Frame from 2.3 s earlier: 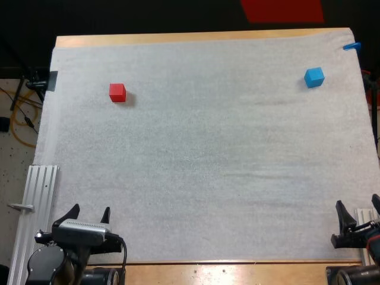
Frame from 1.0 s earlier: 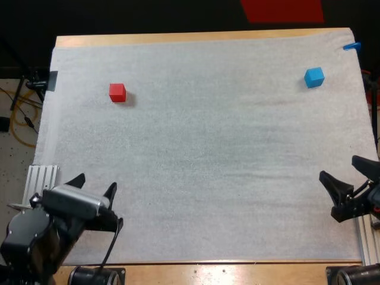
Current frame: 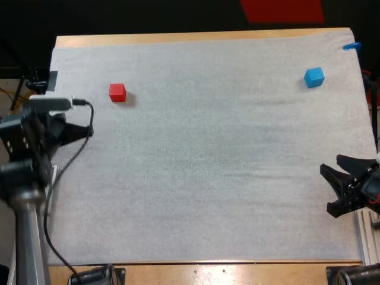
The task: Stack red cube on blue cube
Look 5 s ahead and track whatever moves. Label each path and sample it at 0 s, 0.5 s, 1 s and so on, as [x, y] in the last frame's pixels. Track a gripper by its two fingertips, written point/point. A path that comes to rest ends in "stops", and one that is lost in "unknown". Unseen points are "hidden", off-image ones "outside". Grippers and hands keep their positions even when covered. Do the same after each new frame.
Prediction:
red cube: [118, 93] [118, 93] [118, 93] [118, 93] [118, 93] [129, 94] [158, 96] [180, 104] [202, 113] stops
robot's left gripper: [64, 115]/[64, 115] [68, 90]/[68, 90] [103, 86]/[103, 86] [103, 79]/[103, 79] [108, 89]/[108, 89] [115, 84]/[115, 84] [150, 87]/[150, 87] [193, 102]/[193, 102] [198, 101]/[198, 101] [150, 71]/[150, 71] [132, 110]/[132, 110]
robot's right gripper: [332, 170]/[327, 157] [333, 174]/[325, 153] [332, 174]/[326, 153] [332, 173]/[326, 152] [332, 167]/[327, 146] [332, 167]/[327, 146] [332, 167]/[327, 146] [332, 167]/[327, 146] [332, 167]/[327, 146] [335, 164]/[329, 143] [332, 159]/[323, 139]

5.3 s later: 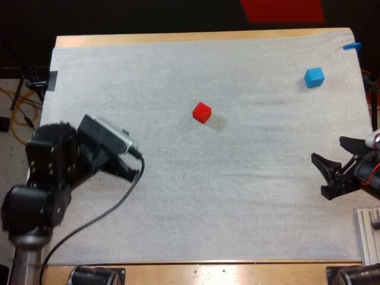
red cube: [202, 113] [202, 113] [202, 113] [202, 113] [202, 113] [202, 112] [203, 102] [204, 92] [246, 76] [298, 59] [327, 52]
robot's left gripper: [124, 133]/[124, 133] [120, 149]/[134, 157] [110, 144]/[145, 163] [113, 147]/[142, 163] [113, 148]/[142, 163] [113, 148]/[142, 163] [113, 148]/[142, 163] [113, 148]/[142, 163] [113, 148]/[142, 163] [128, 150]/[154, 169] [130, 150]/[156, 167]
robot's right gripper: [332, 159]/[322, 138] [328, 153]/[317, 134] [276, 129]/[257, 111] [247, 103]/[224, 89] [218, 104]/[195, 93] [214, 110]/[192, 99] [213, 112]/[194, 102] [210, 98]/[197, 90] [246, 75]/[234, 63] [317, 53]/[308, 37] [334, 57]/[325, 42]

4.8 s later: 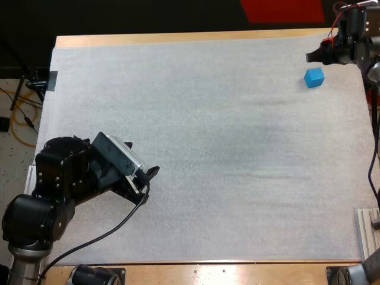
red cube: [330, 48] [323, 58] [318, 66] stops
robot's left gripper: [130, 150]/[156, 167] [130, 150]/[156, 167] [130, 150]/[156, 167] [130, 150]/[156, 167] [130, 150]/[156, 167] [130, 150]/[156, 167] [127, 138]/[154, 155] [60, 93]/[94, 96] [53, 100]/[90, 105] [74, 152]/[111, 165] [68, 204]/[106, 214]
robot's right gripper: [337, 51]/[329, 34] [329, 61]/[321, 47] [330, 66]/[323, 52] [328, 70]/[320, 56] [327, 69]/[319, 55] [328, 72]/[317, 51] [340, 42]/[331, 17] [363, 56]/[358, 28] outside outside outside

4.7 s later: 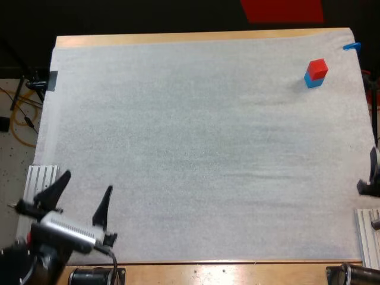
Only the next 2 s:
robot's left gripper: [71, 178]/[108, 190] [70, 212]/[106, 221] [71, 221]/[106, 227] [81, 205]/[113, 208] [80, 203]/[113, 205]
robot's right gripper: outside [379, 192]/outside [362, 203]/[363, 186] [348, 202]/[348, 186] [346, 205]/[346, 188]

